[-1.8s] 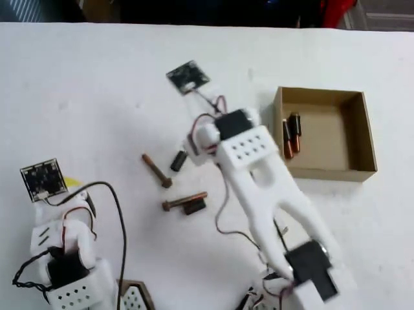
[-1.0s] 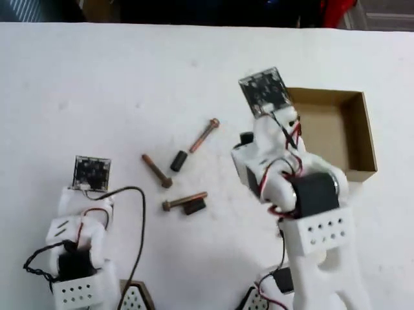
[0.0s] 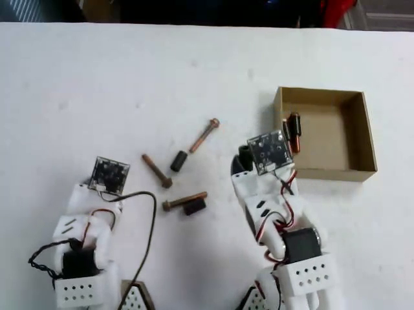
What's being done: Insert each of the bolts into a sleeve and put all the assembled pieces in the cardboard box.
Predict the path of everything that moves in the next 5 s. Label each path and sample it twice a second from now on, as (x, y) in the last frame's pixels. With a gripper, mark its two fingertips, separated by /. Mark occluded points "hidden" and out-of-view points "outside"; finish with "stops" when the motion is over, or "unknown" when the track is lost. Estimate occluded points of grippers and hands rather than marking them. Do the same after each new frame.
black sleeve: (246, 158) (224, 160) (224, 160) (224, 166) (222, 161) (222, 160) (228, 160) (251, 156) (266, 153) stops
left gripper: (109, 175)/(115, 177) (109, 175)/(115, 177) (109, 175)/(115, 177) (111, 175)/(116, 177) (121, 176)/(126, 178) (126, 166)/(131, 169) (145, 142)/(150, 147) (177, 127)/(184, 133) (196, 124)/(206, 132) (202, 124)/(216, 134) (202, 127)/(216, 137)
right gripper: (235, 156)/(252, 150) (215, 158)/(230, 152) (215, 158)/(230, 152) (215, 163)/(229, 157) (214, 159)/(229, 153) (213, 157)/(229, 152) (220, 156)/(235, 152) (242, 151)/(258, 149) (257, 148)/(273, 147) stops

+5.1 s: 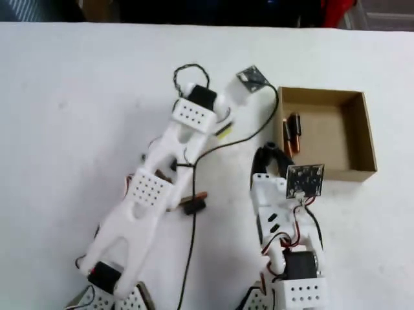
left gripper: (202, 128)/(216, 138) (201, 130)/(214, 139) (199, 130)/(212, 139) (199, 131)/(212, 140) (201, 132)/(212, 139) (201, 132)/(208, 137) (199, 134)/(205, 139) (199, 135)/(206, 139) (199, 138)/(207, 139) (197, 138)/(205, 139) (195, 137)/(204, 138)

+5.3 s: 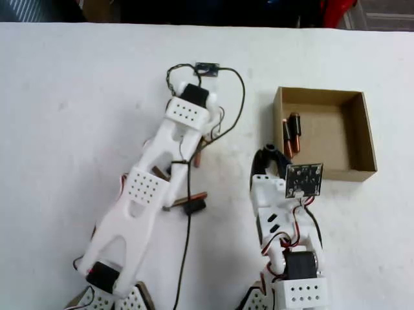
black sleeve: (268, 156) (268, 156) (267, 156) (265, 156) (265, 156) (263, 156) (231, 158) (190, 170) (185, 169) (178, 173) (180, 173)
copper bolt: (199, 147) hidden hidden hidden hidden hidden (169, 87) hidden hidden (148, 119) (166, 122)
left gripper: (195, 137)/(204, 138) (194, 130)/(202, 132) (195, 119)/(204, 122) (195, 99)/(203, 102) (185, 80)/(193, 83) (175, 71)/(184, 75) (165, 78)/(174, 83) (144, 94)/(153, 99) (136, 107)/(146, 113) (142, 112)/(154, 119) (161, 115)/(173, 122)
right gripper: (260, 150)/(276, 150) (260, 150)/(276, 150) (258, 150)/(274, 150) (256, 150)/(272, 150) (256, 150)/(272, 150) (255, 151)/(270, 150) (223, 155)/(238, 150) (181, 170)/(195, 161) (176, 171)/(192, 160) (169, 177)/(182, 161) (170, 176)/(184, 162)

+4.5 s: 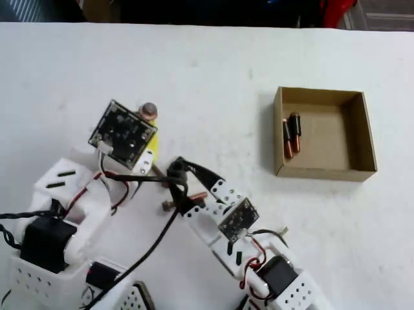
black sleeve: (178, 173) (180, 173) (183, 172) (187, 170) (190, 169) (190, 169) (190, 169) hidden hidden hidden (190, 170)
copper bolt: (148, 119) (166, 122) (171, 124) (168, 126) (155, 123) (163, 127) (174, 129) (185, 134) (190, 137) (188, 139) (186, 143)
left gripper: (142, 112)/(154, 119) (161, 115)/(173, 122) (166, 116)/(180, 123) (163, 117)/(178, 123) (149, 117)/(165, 119) (157, 124)/(173, 124) (167, 125)/(184, 127) (178, 130)/(195, 132) (183, 133)/(200, 135) (182, 135)/(198, 137) (179, 139)/(196, 141)
right gripper: (169, 177)/(182, 161) (170, 176)/(184, 162) (173, 175)/(187, 161) (178, 172)/(192, 160) (180, 170)/(195, 160) stops

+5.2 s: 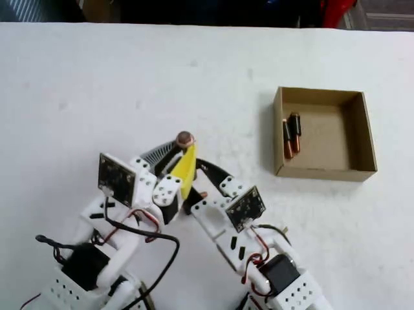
black sleeve: (190, 170) (190, 169) (189, 170) (190, 171) (191, 170) (203, 165) (230, 160) (281, 154) hidden hidden hidden
copper bolt: (186, 145) (189, 153) (190, 158) (190, 169) (191, 168) (203, 163) (230, 158) (282, 152) (305, 147) (311, 142) (313, 140)
left gripper: (179, 141)/(195, 143) (182, 149)/(198, 150) (182, 150)/(214, 157) (176, 139)/(201, 150) (138, 118)/(160, 122) (113, 134)/(118, 136) (107, 151)/(110, 152) (96, 162)/(100, 162) (95, 166)/(100, 165) stops
right gripper: (180, 170)/(196, 160) (181, 170)/(197, 159) (181, 170)/(197, 159) (180, 170)/(197, 160) (182, 169)/(198, 159) (194, 162)/(210, 154) (222, 157)/(237, 152) (272, 150)/(289, 148) (296, 143)/(312, 143) (305, 136)/(319, 138) (308, 132)/(321, 134)

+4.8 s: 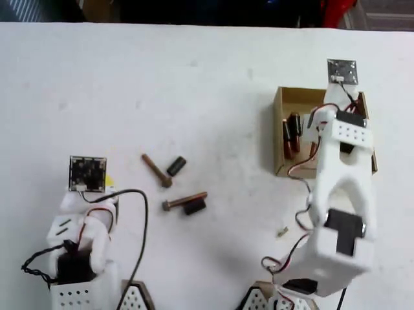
copper bolt: (315, 139) (310, 140) (306, 140) hidden hidden (306, 139) stops
left gripper: (96, 168)/(101, 167) (96, 169)/(101, 168) (96, 169)/(101, 169) (98, 172)/(102, 171) (87, 176)/(92, 175) (72, 180)/(77, 180) (65, 182)/(71, 181) stops
right gripper: (310, 132)/(323, 134) (304, 131)/(319, 134) (298, 131)/(314, 133) (295, 105)/(311, 104) (257, 114)/(272, 108) (216, 157)/(226, 143) (202, 185)/(205, 167) (199, 194)/(199, 177) (196, 204)/(193, 187) (195, 210)/(190, 194) (196, 213)/(190, 197)

